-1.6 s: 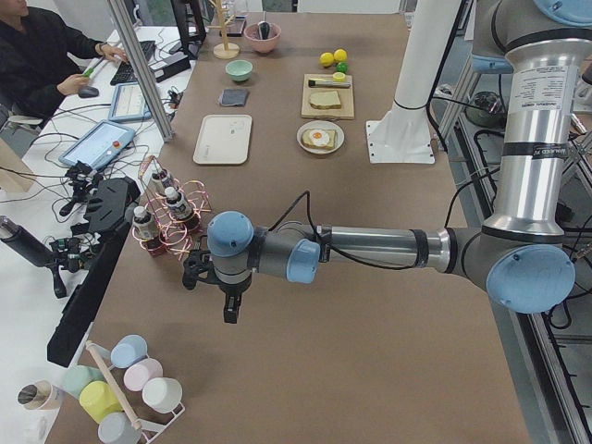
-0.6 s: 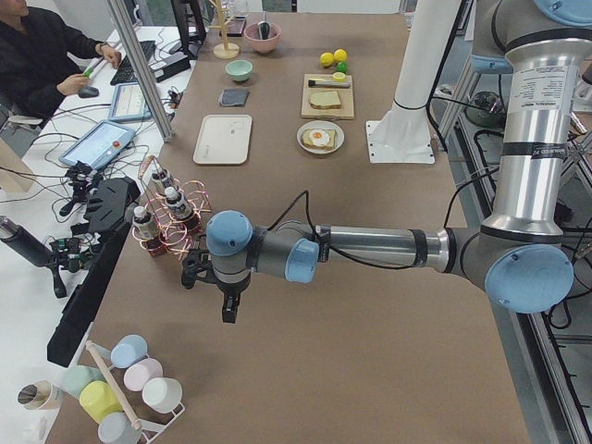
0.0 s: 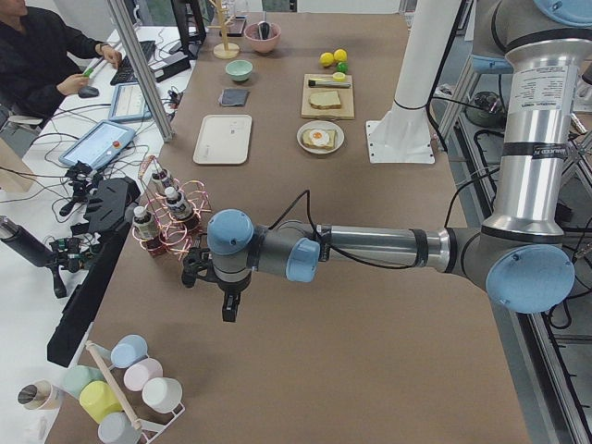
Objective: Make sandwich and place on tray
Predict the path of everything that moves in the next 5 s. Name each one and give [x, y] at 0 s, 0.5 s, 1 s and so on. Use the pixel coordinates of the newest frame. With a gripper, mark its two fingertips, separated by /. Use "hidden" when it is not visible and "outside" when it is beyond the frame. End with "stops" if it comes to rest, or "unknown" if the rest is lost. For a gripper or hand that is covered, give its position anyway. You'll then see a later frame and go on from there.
robot's left gripper: [232, 315]/[238, 282] [233, 318]/[239, 285] [233, 318]/[240, 285] [233, 317]/[239, 285] [232, 293]/[239, 261] [234, 239]/[241, 212] [248, 199]/[254, 175] [251, 182]/[253, 158] [255, 175]/[256, 151] stops
robot's right gripper: [293, 9]/[292, 1] [292, 9]/[292, 1] [291, 10]/[291, 3] [288, 14]/[287, 7] [287, 22]/[284, 16] [287, 26]/[281, 21] [284, 39]/[280, 35] [288, 58]/[285, 54] [302, 80]/[299, 76] [316, 87]/[312, 84] [322, 92]/[318, 88]

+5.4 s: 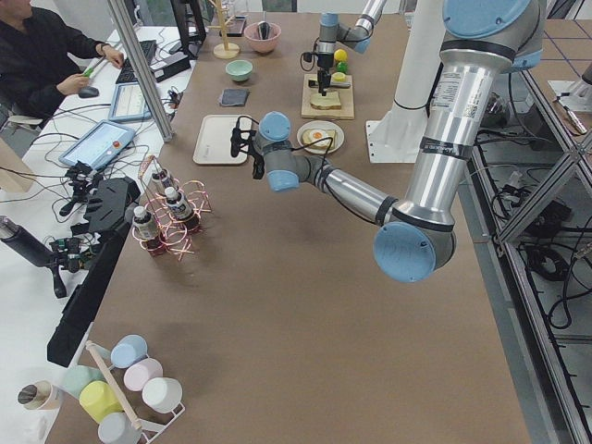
plain bread slice: [325, 100] [325, 100] [325, 101] [326, 101] [326, 102] [322, 100] [317, 98] [316, 103] [318, 116] [321, 129] [320, 130]
robot's right gripper: [324, 96]/[321, 93] [326, 96]/[323, 93] [326, 95]/[323, 93] [325, 96]/[324, 94] [324, 95]/[324, 95] [321, 91]/[321, 90] [315, 85]/[315, 85] [316, 95]/[316, 95] [322, 113]/[322, 113] [321, 120]/[321, 120] [318, 123]/[318, 123]

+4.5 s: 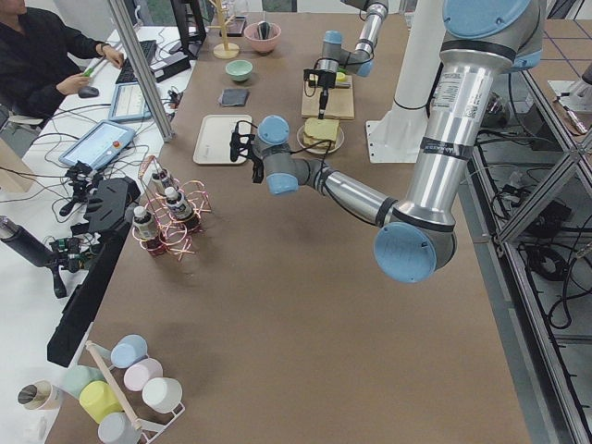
robot's left gripper: [255, 178]/[256, 154] [254, 178]/[256, 155] [254, 178]/[256, 154] [257, 172]/[258, 148] [270, 158]/[270, 136] [289, 153]/[289, 131] [309, 151]/[309, 134] [319, 152]/[319, 142] [320, 154]/[320, 143] stops
robot's right gripper: [321, 119]/[321, 119] [318, 122]/[318, 122] [317, 122]/[317, 122] [313, 111]/[314, 111] [301, 93]/[304, 91] [289, 75]/[294, 72] stops

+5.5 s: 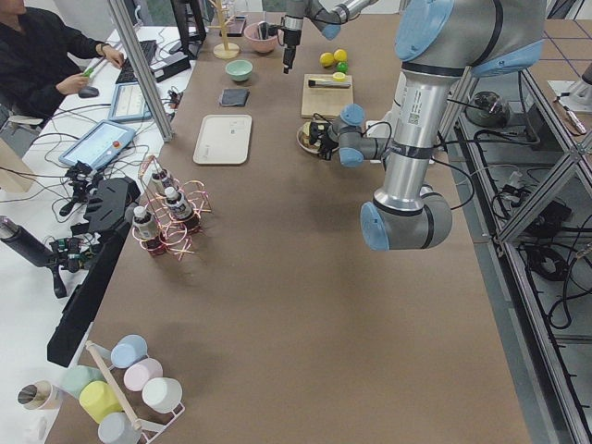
plain bread slice: [319, 132] [309, 124] [300, 116] [267, 113] [242, 114] [233, 122] [224, 129] stops
round white plate: [320, 137] [311, 129] [301, 122] [269, 118] [245, 120] [236, 128] [226, 136] stops
bread slice with fried egg: [319, 139] [310, 131] [301, 123] [268, 120] [244, 122] [235, 129] [226, 137] stops
robot's left gripper: [319, 156]/[319, 153] [318, 150]/[318, 149] [307, 140]/[307, 140] [279, 132]/[279, 132] [244, 136]/[244, 136] [231, 144]/[230, 144] [233, 149]/[233, 148] [235, 151]/[232, 146] [231, 154]/[225, 135] [225, 165]/[222, 144] [219, 185]/[216, 162]
robot's right gripper: [286, 74]/[290, 69] [286, 73]/[290, 69] [286, 73]/[290, 69] [286, 73]/[290, 69] [285, 73]/[289, 68] [285, 72]/[289, 67] [284, 72]/[288, 68] [283, 72]/[287, 67] [280, 70]/[284, 65] [270, 63]/[272, 59] [269, 60]/[270, 53]

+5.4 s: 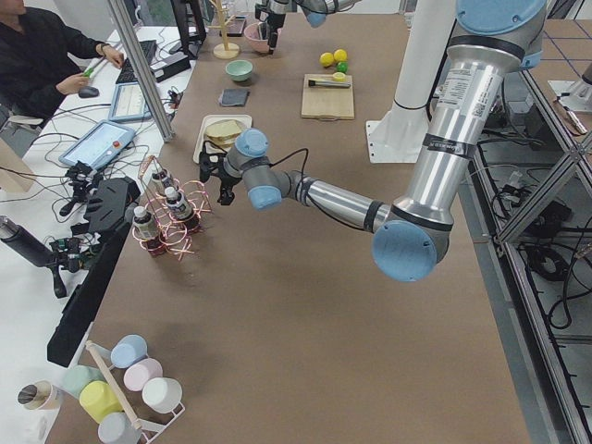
robot's left gripper: [220, 202]/[219, 177] [230, 219]/[230, 192] [234, 234]/[239, 205] [242, 256]/[248, 226] [245, 276]/[252, 245] [241, 299]/[251, 268] [249, 320]/[259, 288] [249, 323]/[259, 291] [249, 322]/[260, 290] [251, 316]/[260, 283] [250, 313]/[259, 281]
robot's right gripper: [271, 54]/[270, 45] [272, 43]/[271, 34] [277, 33]/[276, 23] [283, 28]/[281, 17] [287, 25]/[284, 15] [292, 18]/[289, 8] [297, 18]/[294, 7] stops

